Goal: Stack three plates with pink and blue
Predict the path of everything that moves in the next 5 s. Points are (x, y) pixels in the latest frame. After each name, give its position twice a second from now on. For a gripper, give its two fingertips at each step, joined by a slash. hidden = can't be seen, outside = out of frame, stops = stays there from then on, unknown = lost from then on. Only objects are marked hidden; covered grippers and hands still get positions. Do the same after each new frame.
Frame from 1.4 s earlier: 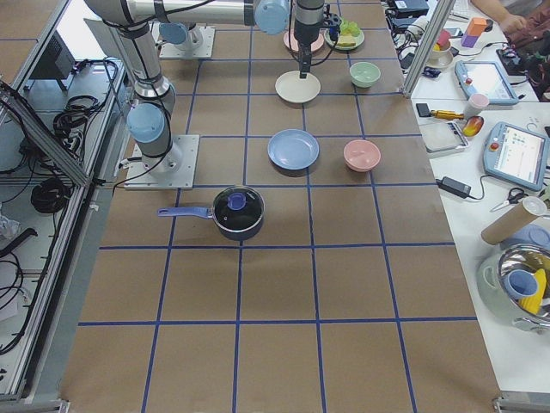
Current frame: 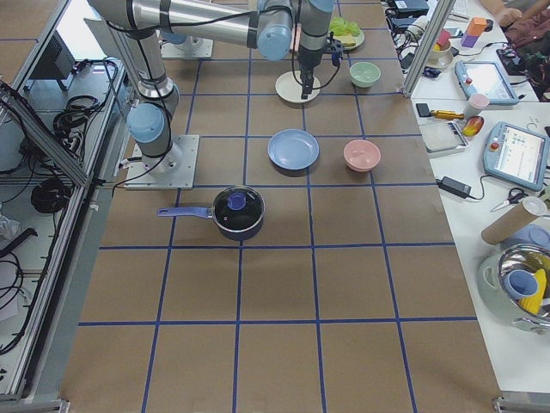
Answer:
blue plate: (293, 149) (293, 149) (293, 149) (292, 149) (291, 149) (294, 146) (297, 143) (300, 140) (301, 139) (302, 129) (303, 112)
pink plate: (303, 40) (303, 40) (304, 40) (304, 40) (305, 40) (304, 43) (303, 46) (305, 59) (303, 70) hidden hidden
left gripper: (305, 99)/(305, 95) (303, 155)/(303, 151) (300, 163)/(300, 159) (297, 167)/(297, 162) (294, 170)/(294, 165) (296, 166)/(296, 162) (299, 162)/(299, 159) (302, 159)/(302, 157) (303, 159)/(303, 156) (303, 148)/(303, 146) (301, 130)/(302, 127)
right gripper: outside (311, 20)/(312, 16) (311, 30)/(311, 26) (310, 41)/(311, 37) (309, 52)/(310, 48) (308, 55)/(309, 52) (307, 58)/(308, 55) (311, 72)/(312, 69) (309, 82)/(310, 80) (310, 73)/(311, 70) (314, 47)/(315, 44)

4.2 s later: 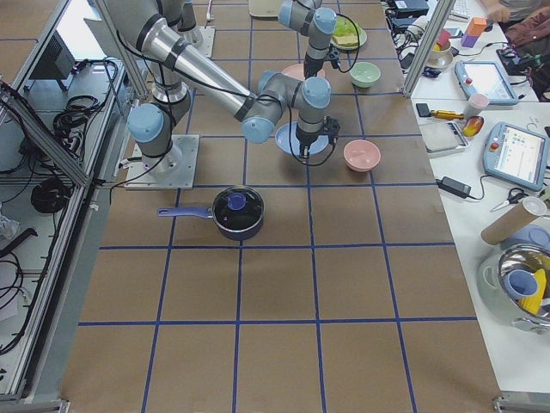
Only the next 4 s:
blue plate: (302, 139) (302, 122) (303, 105) (303, 90) (302, 83) stops
pink plate: (302, 75) hidden hidden hidden (298, 87) stops
left gripper: (303, 158)/(303, 156) (302, 140)/(302, 137) (300, 121)/(301, 119) (296, 104)/(298, 101) (293, 95)/(295, 92) (292, 97)/(294, 93) (295, 93)/(297, 89) (302, 84)/(304, 81) (301, 75)/(302, 72)
right gripper: (308, 87)/(309, 84) (312, 61)/(313, 58) (316, 36)/(316, 32) outside outside outside outside outside outside

